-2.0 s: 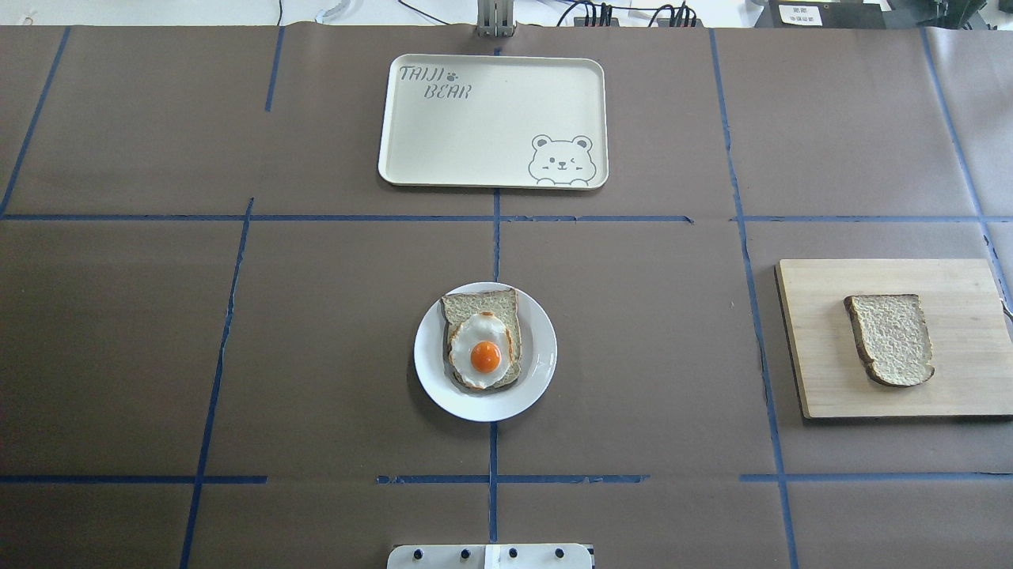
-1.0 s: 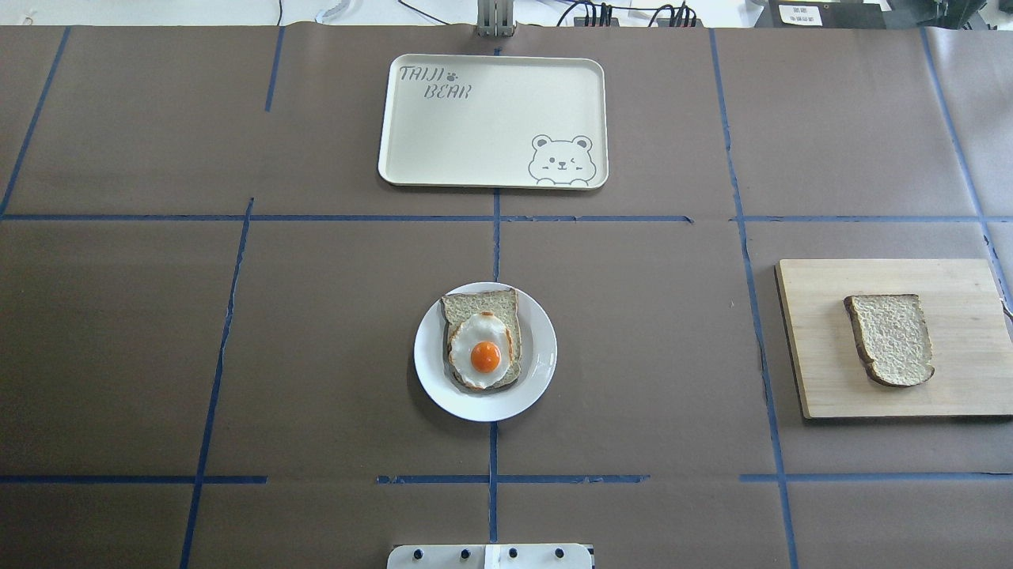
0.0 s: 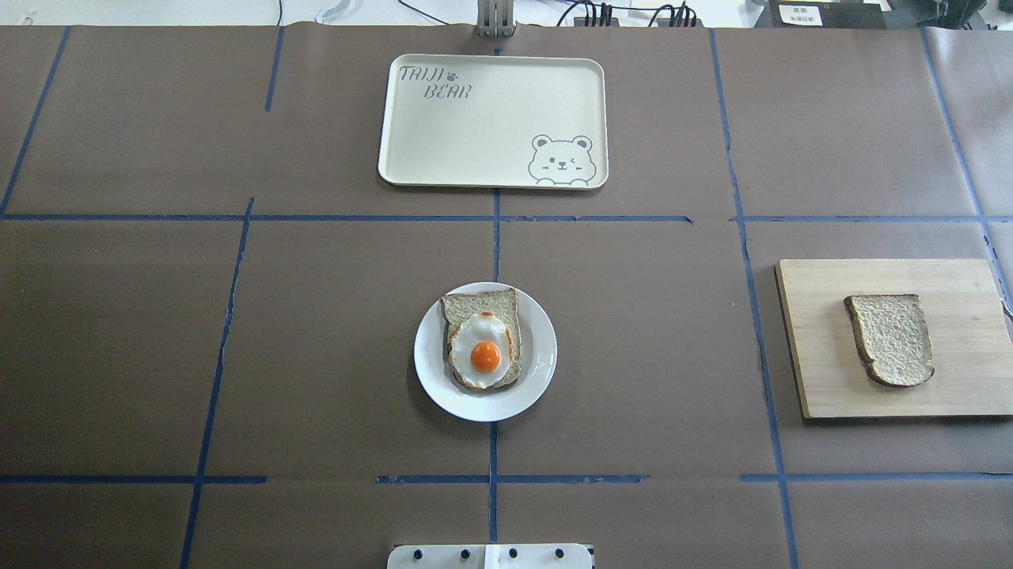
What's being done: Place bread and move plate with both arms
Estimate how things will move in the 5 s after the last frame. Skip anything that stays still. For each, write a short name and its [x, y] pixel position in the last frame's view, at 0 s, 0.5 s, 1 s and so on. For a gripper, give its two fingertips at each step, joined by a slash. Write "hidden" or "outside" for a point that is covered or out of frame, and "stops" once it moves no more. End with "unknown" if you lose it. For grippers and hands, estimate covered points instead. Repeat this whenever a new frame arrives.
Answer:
plain bread slice: [890, 338] [890, 338] [890, 338] [890, 338] [890, 338] [891, 338] [887, 338] [863, 333] [804, 317] [642, 313] [524, 310]
robot's right gripper: outside [985, 317]/outside [927, 330]/[972, 330] [914, 336]/[950, 336] [910, 329]/[938, 329] [915, 330]/[934, 330] [920, 329]/[924, 329] [906, 321]/[908, 321] [851, 303]/[852, 303] [667, 298]/[668, 299] [552, 294]/[553, 295]

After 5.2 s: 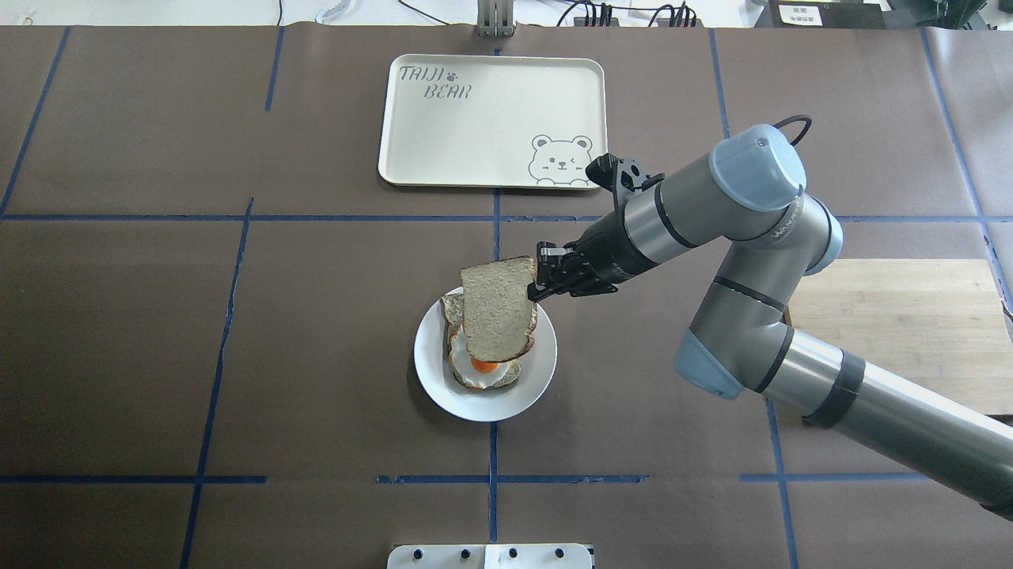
plain bread slice: [499, 310] [477, 333] stops
robot's left gripper: outside outside outside outside outside outside outside outside/[39, 257] [131, 287]/[189, 268] [251, 296]/[298, 268] [340, 322]/[368, 294]
robot's right gripper: [532, 295]/[533, 295] [506, 318]/[507, 319] [509, 324]/[510, 324] [511, 321]/[512, 321] [512, 322]/[514, 322] [510, 322]/[523, 325] [523, 283]/[567, 297] [611, 213]/[660, 239] [686, 197]/[734, 218] [763, 210]/[818, 218] [803, 225]/[861, 230]

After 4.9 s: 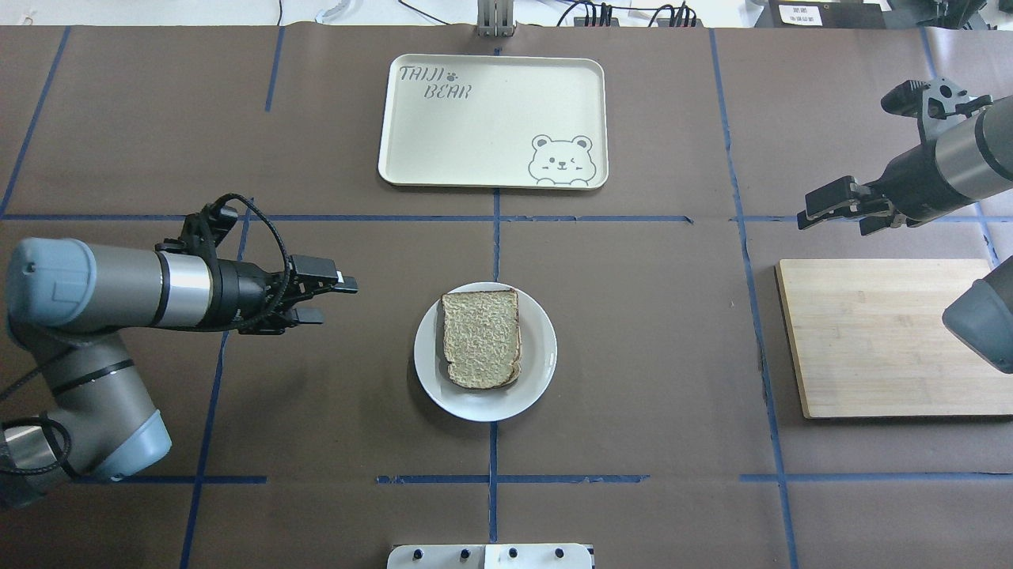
plain bread slice: [481, 338] [481, 338] [481, 338] [481, 338] [481, 338] [482, 336] [483, 333] [486, 328] [499, 296] [493, 224] [487, 149]
white round plate: [486, 351] [486, 351] [486, 351] [486, 351] [486, 351] [488, 349] [490, 348] [494, 344] [507, 314] [504, 243] [498, 166]
brown-crusted bread slice: [481, 340] [481, 340] [481, 340] [481, 340] [481, 340] [483, 338] [484, 337] [488, 333] [500, 303] [495, 232] [489, 157]
robot's left gripper: [322, 315]/[354, 287] [381, 350]/[405, 324] [405, 358]/[424, 337] [412, 361]/[427, 345] [421, 361]/[433, 348] [431, 362]/[442, 351] [435, 363]/[445, 354] [443, 358]/[445, 356] [461, 335]/[462, 334] [455, 265]/[456, 263] [461, 187]/[462, 185]
robot's right gripper: [799, 222]/[857, 228] [808, 230]/[866, 235] [808, 230]/[866, 235] [808, 230]/[865, 235] [808, 230]/[866, 235] [810, 232]/[868, 237] [810, 232]/[868, 237] [810, 232]/[868, 237] [814, 235]/[872, 239] [825, 243]/[884, 248] [832, 249]/[891, 253]

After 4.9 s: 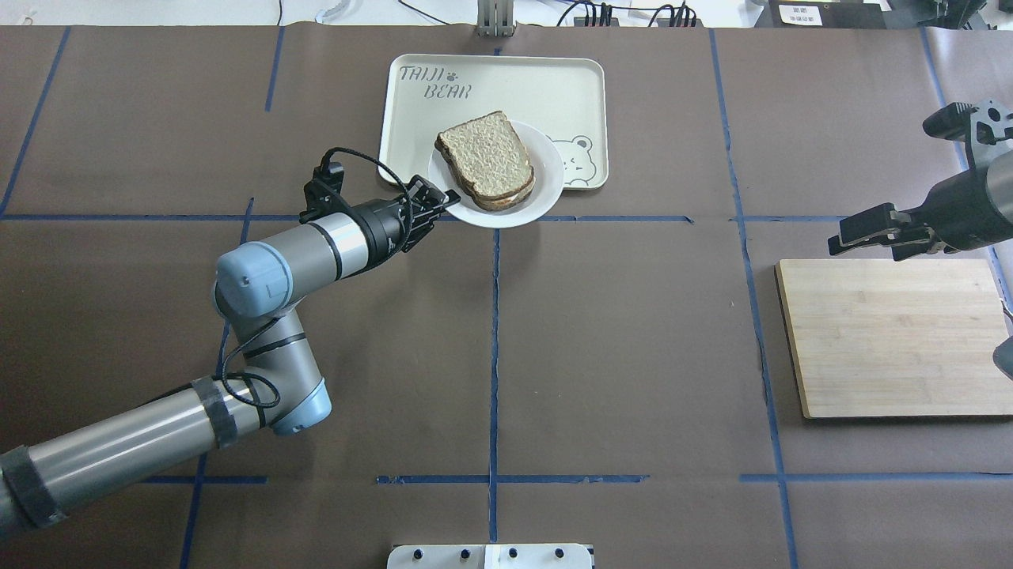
plain bread slice: [486, 156] [490, 126] [491, 110] stops
white round plate: [497, 174] [500, 141] [501, 125] stops
brown-crusted bread slice: [488, 164] [492, 134] [493, 118] stops
robot's left gripper: [458, 200]/[458, 198] [473, 161]/[474, 159] [471, 155]/[472, 153] [465, 163]/[474, 140] [436, 172]/[446, 146] [377, 182]/[402, 157] [182, 174]/[221, 163] outside outside outside outside
robot's right gripper: [831, 248]/[891, 253] [834, 251]/[894, 256] [836, 253]/[895, 258] [835, 253]/[894, 258] [839, 251]/[898, 256] [879, 239]/[940, 245] [965, 237]/outside outside outside outside outside

